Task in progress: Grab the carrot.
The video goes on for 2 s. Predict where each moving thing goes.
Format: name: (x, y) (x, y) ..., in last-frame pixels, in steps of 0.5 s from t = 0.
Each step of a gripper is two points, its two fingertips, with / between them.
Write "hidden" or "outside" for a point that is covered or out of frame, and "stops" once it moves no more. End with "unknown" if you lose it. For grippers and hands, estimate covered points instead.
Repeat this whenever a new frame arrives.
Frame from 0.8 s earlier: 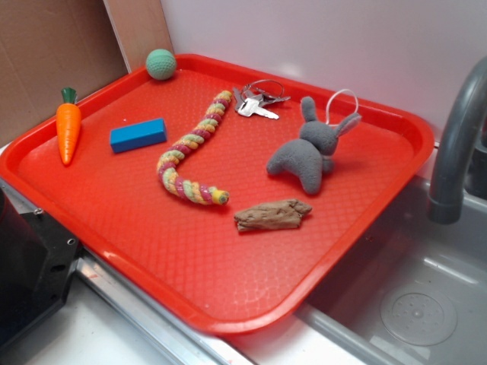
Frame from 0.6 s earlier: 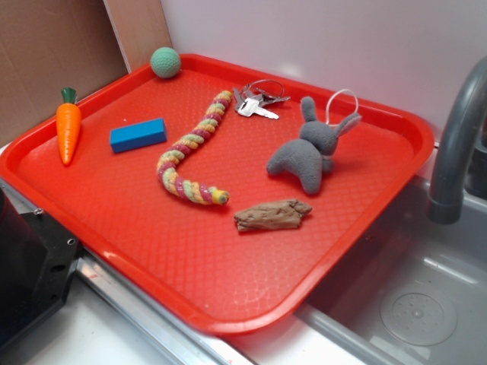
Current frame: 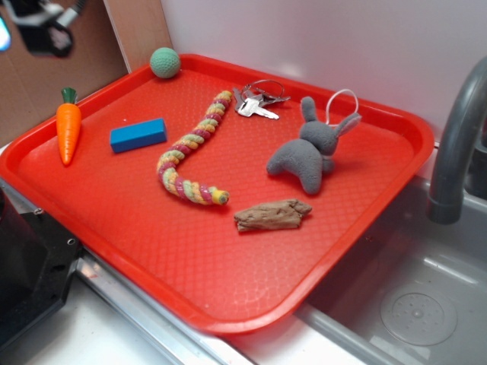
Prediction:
orange toy carrot: (68, 127) (71, 124) (77, 120) (82, 108) (73, 82)
robot's right gripper: (4, 54)/(57, 58) (43, 115)/(94, 106) (59, 142)/(106, 135) (69, 137)/(99, 137) (67, 74)/(94, 84)

